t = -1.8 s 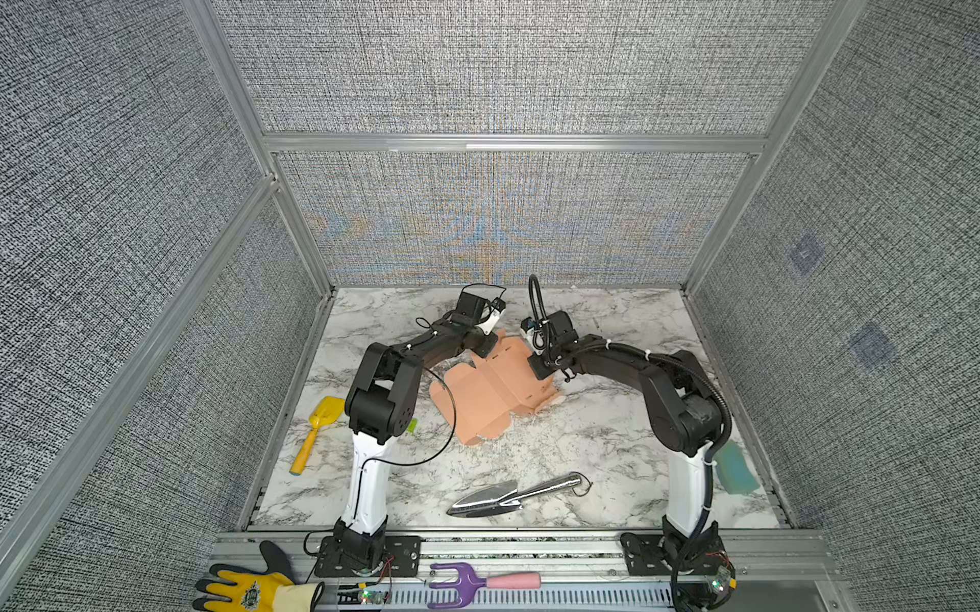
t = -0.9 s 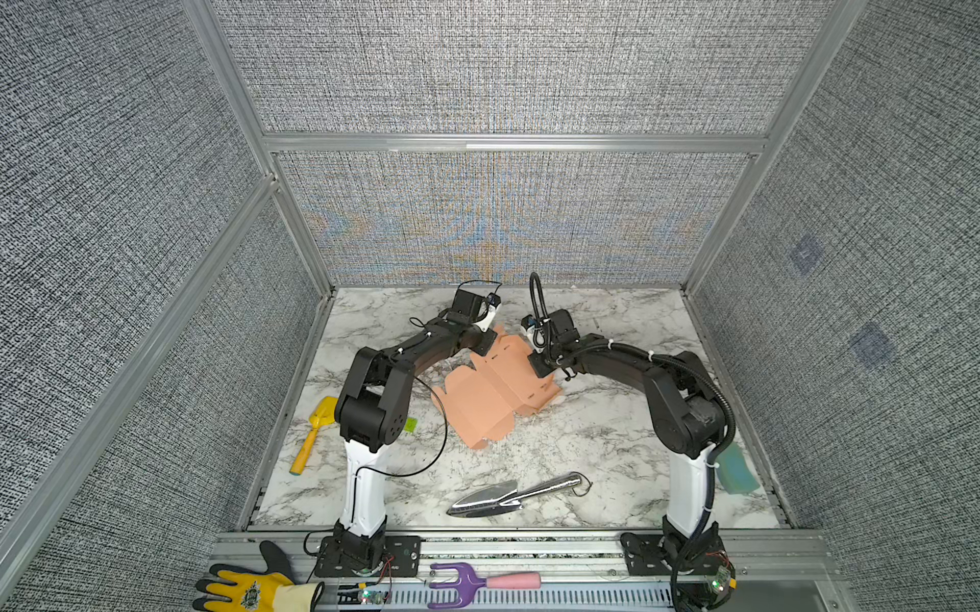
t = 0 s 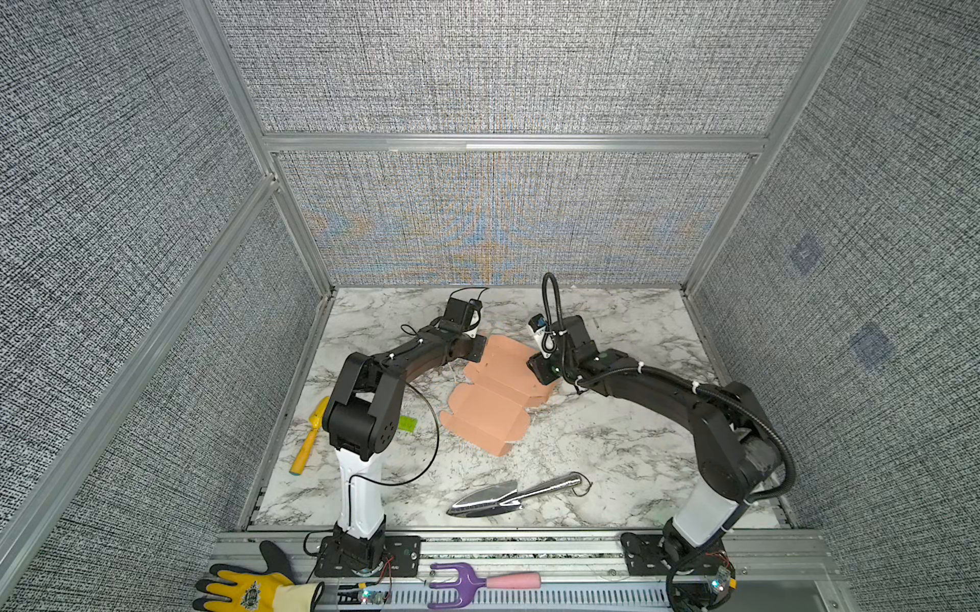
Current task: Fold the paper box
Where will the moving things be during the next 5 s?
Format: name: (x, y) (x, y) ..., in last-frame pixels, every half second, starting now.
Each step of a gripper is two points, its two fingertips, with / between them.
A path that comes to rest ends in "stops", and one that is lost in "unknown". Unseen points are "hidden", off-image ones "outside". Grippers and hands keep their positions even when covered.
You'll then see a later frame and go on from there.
salmon paper box: (498, 395) (501, 395) (504, 390) (514, 380) (521, 375) (523, 380) (526, 383) (528, 386) (525, 388) (525, 395) (525, 401)
robot's left gripper: (474, 346)/(475, 346) (470, 347)/(471, 348) (470, 346)/(470, 346) (474, 344)/(474, 344) (477, 338)/(478, 338) (484, 344)/(485, 344) (484, 348)/(484, 348) (484, 348)/(484, 348) (482, 351)/(483, 351) (480, 358)/(481, 358) (480, 365)/(481, 365)
robot's right gripper: (529, 362)/(543, 355) (552, 365)/(570, 364) (555, 368)/(573, 369) (552, 369)/(570, 368) (541, 366)/(562, 360) (485, 375)/(509, 361) (487, 376)/(513, 365) (484, 375)/(510, 365) (502, 373)/(525, 367) stops

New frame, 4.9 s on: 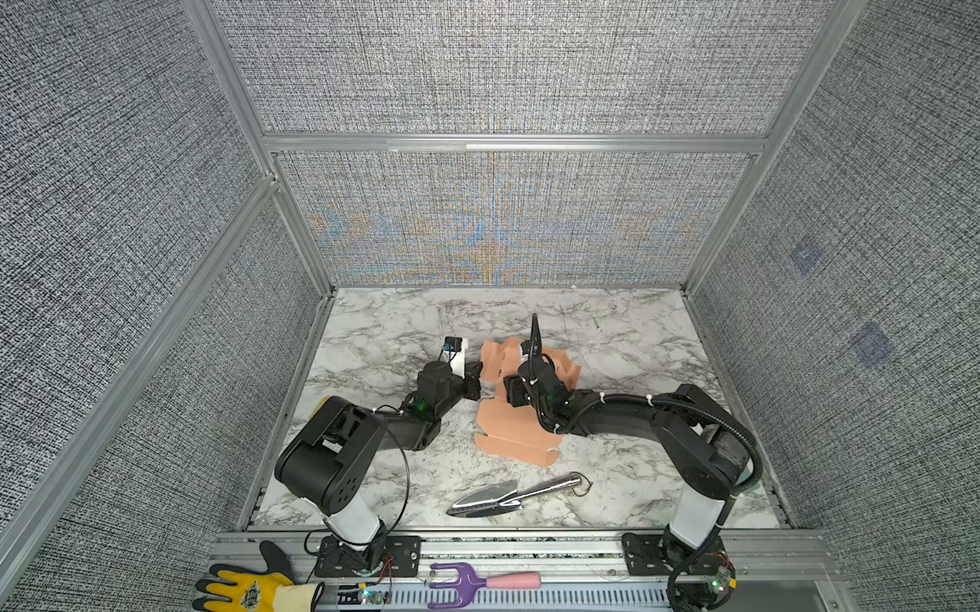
robot's right gripper: (505, 379)/(527, 375) (526, 358)/(549, 355) (547, 342)/(569, 339) (582, 370)/(604, 372) (584, 400)/(600, 404) (577, 411)/(591, 415) (575, 399)/(588, 402) (574, 389)/(587, 391) (561, 385)/(573, 386) (552, 385)/(567, 384) (548, 386)/(565, 384)

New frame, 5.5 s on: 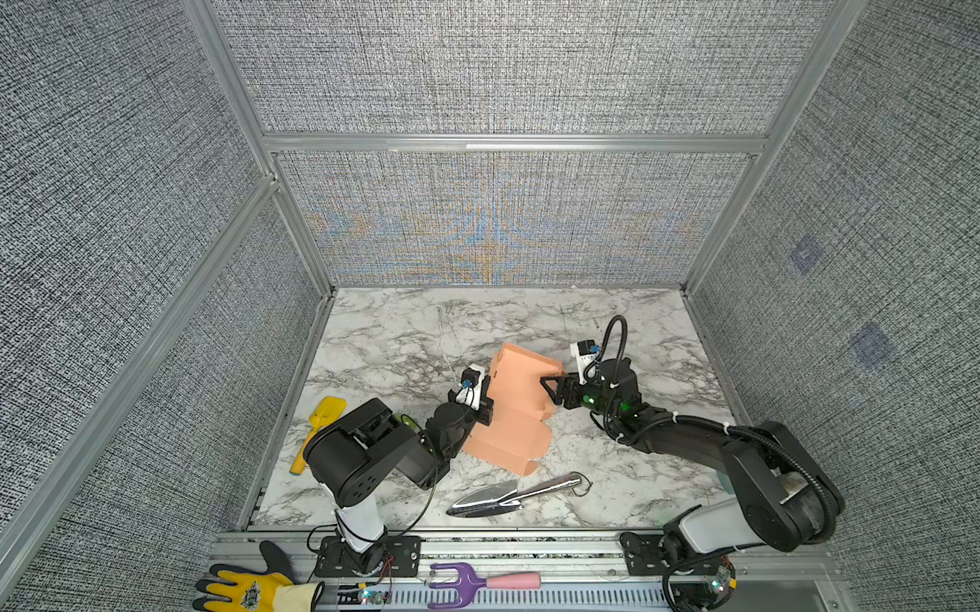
robot's left gripper: (489, 378)/(489, 378) (485, 385)/(486, 385) (483, 392)/(483, 392) (488, 387)/(489, 387) (490, 387)/(490, 388) (491, 386)/(491, 387) (492, 385)/(493, 385) (495, 376)/(503, 381) (475, 345)/(487, 350) (477, 353)/(487, 358) (468, 351)/(477, 356)
robot's right gripper: (542, 379)/(560, 376) (544, 378)/(564, 375) (538, 374)/(558, 366) (533, 369)/(552, 355) (531, 382)/(543, 370) (530, 385)/(542, 373) (537, 373)/(539, 371) (537, 369)/(538, 368) (539, 367)/(540, 366) (535, 364)/(536, 363) (531, 344)/(532, 343)

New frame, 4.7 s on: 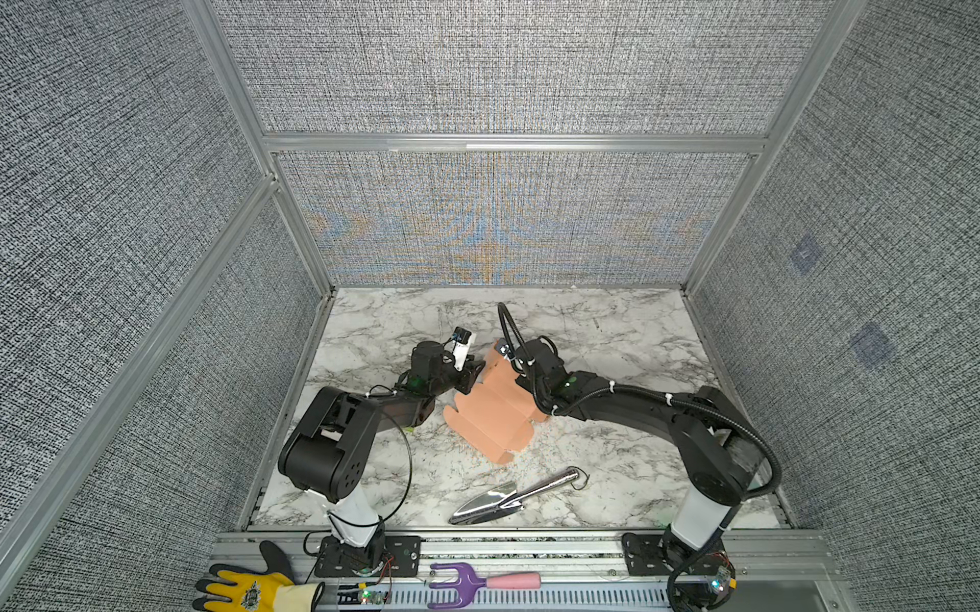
salmon paper box: (499, 404) (512, 398) (522, 392) (520, 381) (518, 376) (514, 376) (513, 377) (512, 379) (509, 381) stops
robot's left gripper: (474, 358)/(484, 363) (467, 344)/(476, 348) (469, 348)/(478, 352) (471, 349)/(480, 352) (473, 345)/(483, 348) (474, 344)/(483, 348) (457, 338)/(467, 341) (464, 327)/(473, 331) (471, 339)/(479, 343) (476, 341)/(484, 346) (483, 341)/(490, 347)
robot's right gripper: (532, 357)/(532, 356) (531, 339)/(532, 338) (526, 340)/(526, 339) (521, 338)/(522, 337) stops

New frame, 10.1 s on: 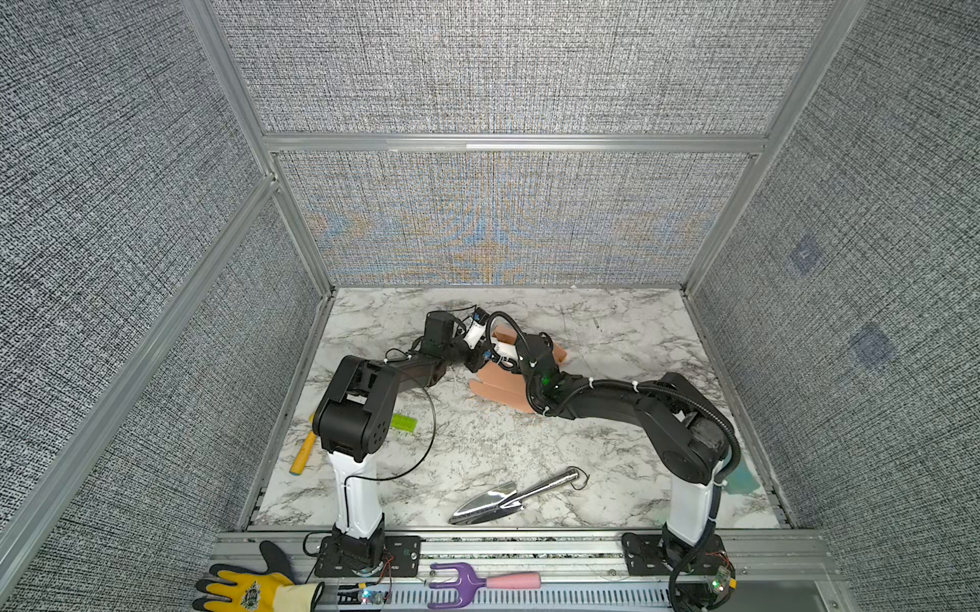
robot's left gripper: (492, 342)/(500, 350) (490, 341)/(498, 349) (488, 340)/(496, 349) (492, 340)/(500, 349) (496, 341)/(504, 350) (496, 337)/(504, 346) (480, 335)/(490, 342) (478, 333)/(488, 339) (482, 331)/(493, 337) (483, 343)/(494, 350) (475, 353)/(486, 359)

